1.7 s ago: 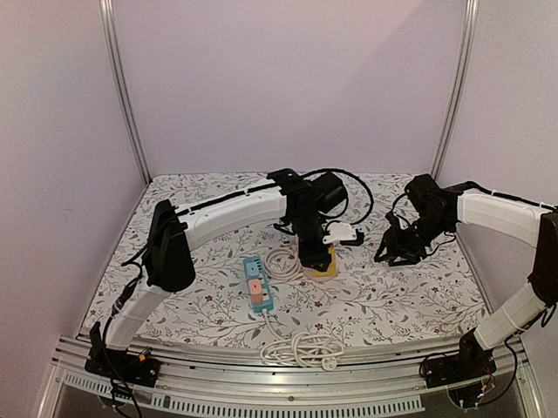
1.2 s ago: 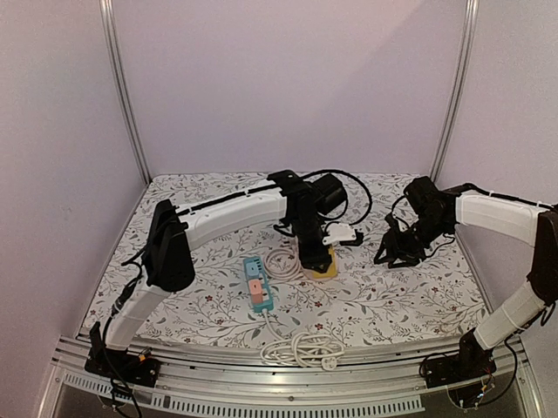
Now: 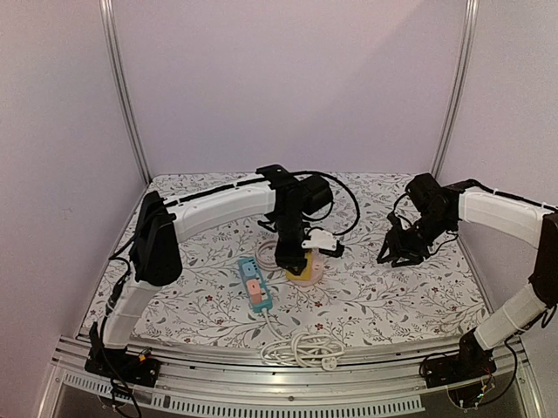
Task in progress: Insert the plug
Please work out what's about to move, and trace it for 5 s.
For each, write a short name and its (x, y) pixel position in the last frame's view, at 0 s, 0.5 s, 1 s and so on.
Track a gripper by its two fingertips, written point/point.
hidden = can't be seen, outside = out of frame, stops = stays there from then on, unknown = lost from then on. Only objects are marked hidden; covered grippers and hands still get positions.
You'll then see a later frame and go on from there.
yellow cube plug adapter: (300, 266) (297, 267) (293, 276) (291, 287) (291, 291) (293, 288) (296, 280) (297, 276) (294, 279) stops
round pink power socket: (305, 273) (304, 274) (300, 281) (297, 293) (298, 298) (300, 298) stops
teal power strip: (255, 284) (254, 285) (250, 287) (246, 289) stops
coiled pink cable: (273, 255) (272, 256) (269, 261) (267, 269) stops
robot's left gripper: (298, 255)/(295, 274) (299, 256)/(293, 275) (291, 275)/(284, 294) (292, 282)/(285, 301) (294, 282)/(286, 300) (295, 280)/(287, 297) (297, 272)/(288, 290) (301, 265)/(291, 284) (297, 267)/(288, 285) (296, 271)/(287, 290) (300, 272)/(291, 291)
robot's right gripper: (379, 261)/(392, 265) (382, 259)/(395, 263) (379, 259)/(392, 263) (377, 257)/(390, 262) (376, 253)/(388, 259) (376, 258)/(389, 265) (377, 264)/(390, 270) (376, 267)/(389, 273) (376, 269)/(389, 275) stops

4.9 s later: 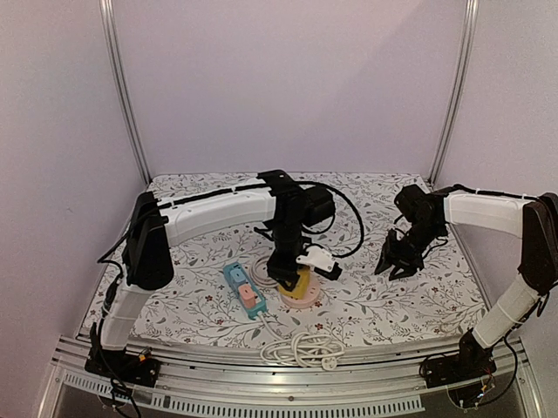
yellow cube plug adapter: (295, 282) (296, 284) (297, 285) (294, 287) (294, 287) (297, 286) (296, 288) (294, 290) (294, 291) (288, 295) (285, 293)
robot's left gripper: (298, 272)/(289, 290) (301, 274)/(292, 293) (300, 275)/(292, 293) (298, 276)/(289, 295) (294, 279)/(286, 298) (304, 271)/(295, 291) (297, 280)/(288, 298) (297, 279)/(289, 298) (297, 280)/(289, 298) (286, 286)/(277, 305) (286, 281)/(280, 301)

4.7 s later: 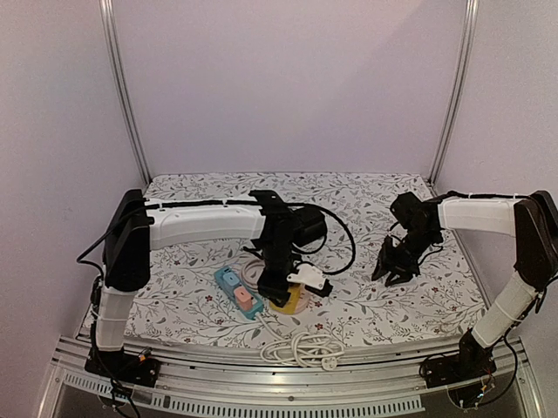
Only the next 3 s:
yellow cube plug adapter: (285, 297) (286, 290) (287, 285) stops
round pink power socket: (290, 299) (290, 292) (290, 288) stops
robot's left gripper: (286, 286)/(278, 305) (286, 276)/(282, 296) (282, 274)/(279, 305) (278, 225)/(283, 261) (229, 158)/(251, 192) (150, 151)/(188, 156) (126, 160)/(162, 149)
robot's right gripper: (373, 279)/(385, 284) (370, 271)/(381, 277) (365, 247)/(376, 253) (359, 200)/(375, 208) (354, 160)/(378, 168) (365, 137)/(390, 144) (371, 152)/(395, 164)

